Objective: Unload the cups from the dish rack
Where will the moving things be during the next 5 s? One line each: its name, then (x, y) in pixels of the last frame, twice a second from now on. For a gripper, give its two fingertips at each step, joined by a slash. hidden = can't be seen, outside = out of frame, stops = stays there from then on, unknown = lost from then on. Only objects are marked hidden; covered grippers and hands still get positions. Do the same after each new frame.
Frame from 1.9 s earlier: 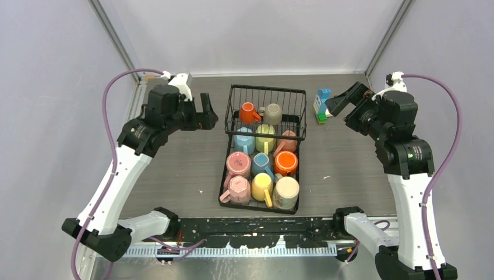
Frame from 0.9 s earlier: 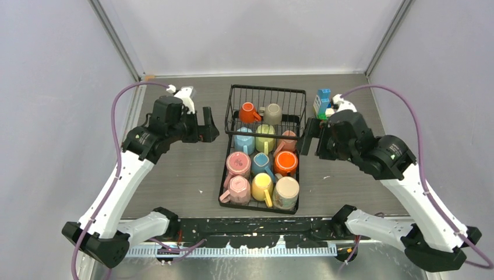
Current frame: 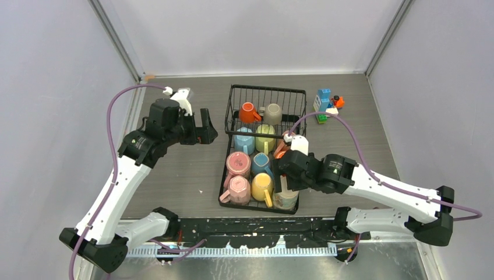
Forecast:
tall cream patterned mug: (286, 193) (286, 193) (286, 193) (289, 193) (292, 193) (288, 186) (272, 174) (256, 162) (246, 155) (235, 147) (225, 139)
robot's left gripper: (193, 133)/(217, 133) (193, 133)/(217, 133) (194, 134)/(217, 133) (197, 142)/(220, 141) (209, 162)/(228, 158) (220, 165)/(234, 158) (227, 166)/(236, 155) (232, 159)/(230, 142) (233, 160)/(227, 142) (227, 144)/(219, 135) (216, 132)/(214, 130)
robot's right gripper: (274, 184)/(299, 179) (274, 191)/(299, 184) (276, 192)/(298, 186) (277, 187)/(300, 182) (283, 185)/(307, 179) (281, 177)/(306, 172) (264, 161)/(290, 157) (250, 144)/(274, 145) (242, 142)/(266, 144) (236, 132)/(257, 139) (225, 123)/(243, 132)

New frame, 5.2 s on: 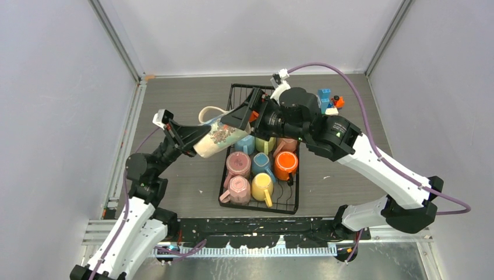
tall cream patterned mug: (221, 136) (215, 131) (210, 123) (206, 113) (194, 98) (182, 100) (187, 99) (196, 98) (193, 107) stops
robot's left gripper: (214, 129)/(212, 127) (208, 121)/(207, 120) (208, 117)/(207, 115) (200, 107)/(199, 106) (192, 95)/(193, 94) (186, 93)/(189, 92) (197, 99)/(201, 98) (203, 96)/(206, 96) (199, 103)/(201, 103) stops
robot's right gripper: (223, 121)/(240, 128) (217, 115)/(236, 121) (218, 112)/(236, 117) (229, 106)/(240, 113) (245, 108)/(261, 113) (260, 111)/(279, 116) (286, 115)/(307, 120) (295, 119)/(316, 123) stops

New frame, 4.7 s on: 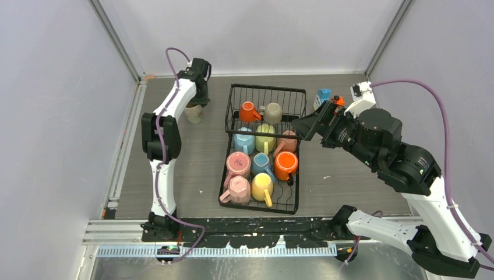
yellow mug: (262, 188) (262, 188) (262, 188) (262, 188) (262, 188) (262, 188) (262, 188) (262, 188) (263, 188) (264, 187) (271, 183)
robot's left gripper: (200, 106)/(202, 106) (197, 97)/(206, 97) (189, 85)/(209, 83) (184, 67)/(210, 64) (186, 95)/(212, 93) (178, 122)/(204, 119) (175, 133)/(200, 129) (175, 133)/(200, 130) (176, 134)/(201, 130) (176, 136)/(201, 132) (181, 142)/(204, 137)
robot's right gripper: (294, 121)/(315, 126) (294, 121)/(316, 126) (293, 122)/(315, 127) (290, 135)/(313, 139) (285, 160)/(308, 161) (267, 187)/(291, 180) (258, 192)/(279, 185) (262, 197)/(275, 192) (266, 200)/(271, 198) (268, 199)/(272, 197) (277, 197)/(281, 195)

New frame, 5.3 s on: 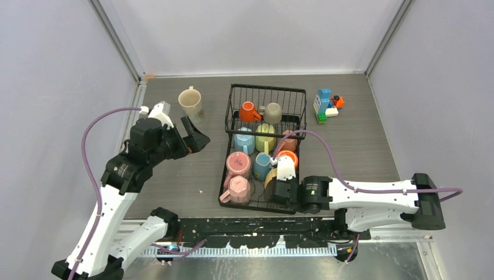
yellow mug: (275, 180) (277, 172) (275, 156) (263, 128) (250, 111) (241, 105) (235, 101) (230, 95) (225, 90) (207, 90) (180, 100)
robot's left gripper: (188, 145)/(209, 139) (196, 151)/(214, 142) (205, 153)/(221, 144) (214, 131)/(224, 120) (223, 108)/(221, 97) (226, 104)/(220, 93) (230, 99)/(225, 93) (230, 94)/(229, 93) (231, 91)/(231, 90) (205, 84)/(207, 83) (179, 100)/(182, 99)
robot's right gripper: (280, 195)/(284, 194) (283, 189)/(287, 188) (275, 172)/(280, 171) (262, 140)/(265, 140) (246, 127)/(249, 128) (235, 120)/(237, 121) (231, 116)/(232, 117) (228, 115)/(232, 116) (236, 116)/(250, 117) (266, 120)/(284, 119) (275, 125)/(296, 124)

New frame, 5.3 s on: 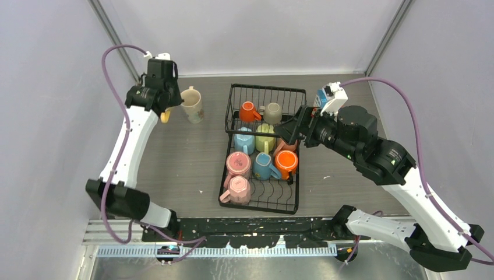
yellow mug: (164, 106) (165, 110) (166, 114) (168, 118) (169, 122) (170, 124) (168, 124) (167, 123) (166, 121) hidden hidden
robot's left gripper: (173, 100)/(176, 99) (172, 106)/(175, 105) (173, 112)/(175, 111) (175, 116)/(177, 115) (177, 120)/(179, 119) (176, 123)/(178, 122) (175, 123)/(177, 122) (173, 120)/(178, 118) (168, 114)/(178, 110) (158, 110)/(174, 102) (176, 128)/(197, 125)
robot's right gripper: (276, 128)/(297, 127) (278, 131)/(299, 130) (280, 137)/(301, 135) (278, 140)/(299, 138) (276, 142)/(296, 139) (274, 142)/(295, 140) stops

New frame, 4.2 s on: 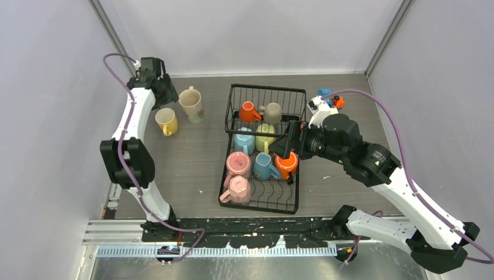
pale pink faceted mug: (238, 190) (238, 190) (238, 190) (238, 190) (239, 190) (241, 189) (243, 188) (244, 187) (244, 186) (244, 180) (242, 165)
robot's left gripper: (160, 107)/(174, 101) (166, 117)/(185, 110) (186, 145)/(207, 146) (196, 174)/(217, 178) (215, 187)/(234, 196) (228, 191)/(238, 196) (232, 197)/(238, 201) (235, 198)/(238, 200) (234, 196)/(237, 198) (236, 192)/(239, 194) (236, 178)/(239, 180)

